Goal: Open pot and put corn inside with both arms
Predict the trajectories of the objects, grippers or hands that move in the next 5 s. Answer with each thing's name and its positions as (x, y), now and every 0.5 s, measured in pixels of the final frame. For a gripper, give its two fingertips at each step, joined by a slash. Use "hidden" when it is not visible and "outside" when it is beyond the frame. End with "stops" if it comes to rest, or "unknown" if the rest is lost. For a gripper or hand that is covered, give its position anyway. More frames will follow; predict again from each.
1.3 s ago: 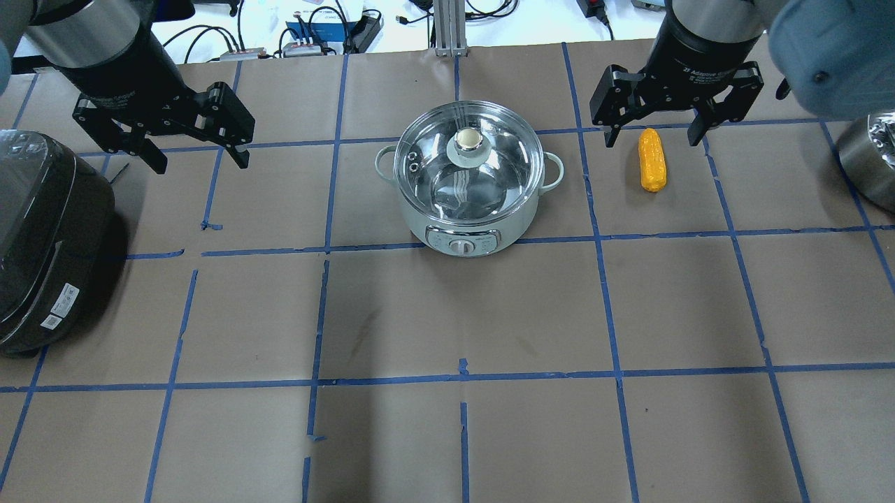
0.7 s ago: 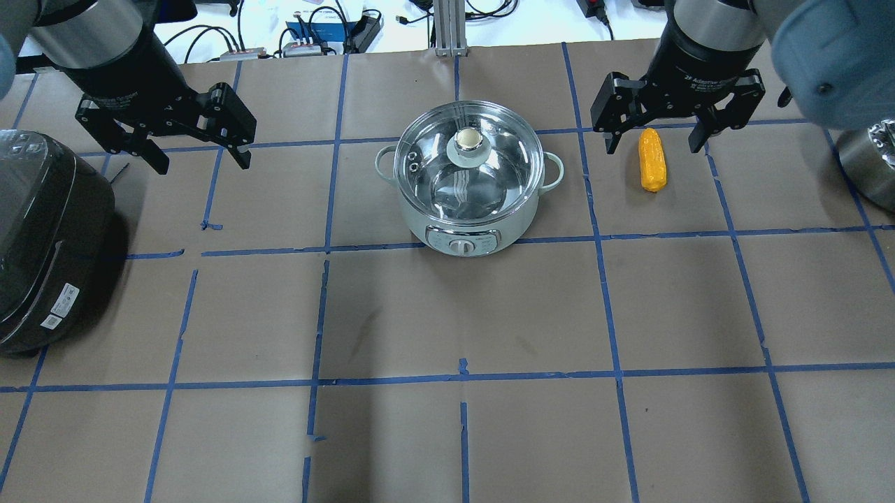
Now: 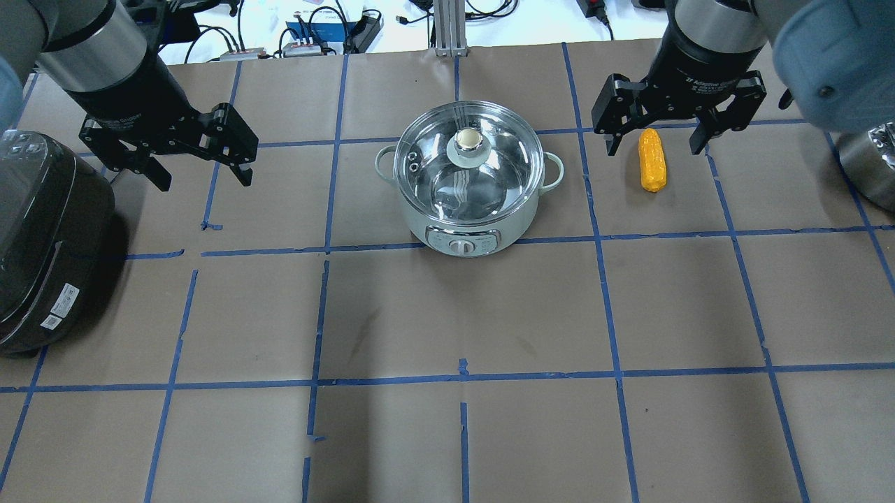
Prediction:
glass pot lid: (468, 161) (468, 161) (468, 161) (468, 161) (468, 161) (468, 161) (447, 162) (370, 168) (294, 174) (253, 181) (260, 188)
robot's left gripper: (172, 182)/(247, 177) (252, 140)/(319, 136) (375, 118)/(437, 110) (430, 134)/(487, 123) (439, 141)/(493, 130) (452, 141)/(482, 136) (429, 111)/(461, 108) (273, 82)/(305, 81) (226, 135)/(253, 135) (237, 163)/(261, 162) (225, 157)/(265, 156)
robot's right gripper: (613, 149)/(690, 148) (613, 150)/(690, 149) (613, 152)/(689, 151) (613, 151)/(690, 150) (614, 151)/(690, 150) (614, 151)/(690, 150) (616, 148)/(693, 148) (693, 114)/(772, 119) (706, 94)/(772, 100) (664, 123)/(715, 127) (646, 153)/(690, 156)

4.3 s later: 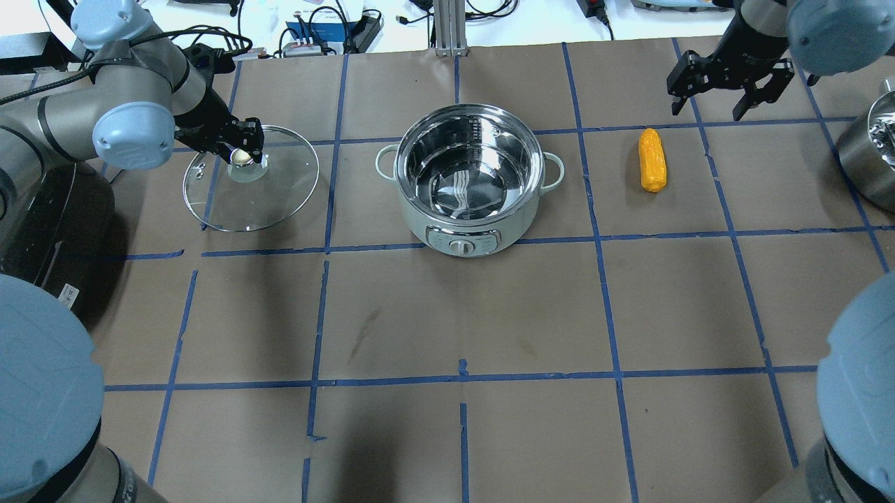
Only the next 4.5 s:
glass pot lid: (250, 177) (257, 185) (264, 192) stops
yellow corn cob: (652, 159) (653, 161) (655, 163) (659, 161) (587, 145) (502, 149) (466, 184) stops
robot's left gripper: (231, 155)/(255, 155) (235, 165)/(264, 163) (214, 150)/(264, 149) (218, 156)/(280, 156) (214, 159)/(280, 162) (203, 154)/(271, 158) (195, 157)/(265, 161) (191, 170)/(261, 173) (174, 168)/(245, 171) (171, 167)/(242, 169)
robot's right gripper: (680, 108)/(737, 113) (651, 143)/(697, 146) (644, 159)/(684, 161) (645, 154)/(665, 155) (572, 118)/(595, 117) (478, 154)/(501, 153) (457, 181)/(478, 180) (455, 181)/(481, 179) (478, 144)/(533, 144) (581, 135)/(646, 135)

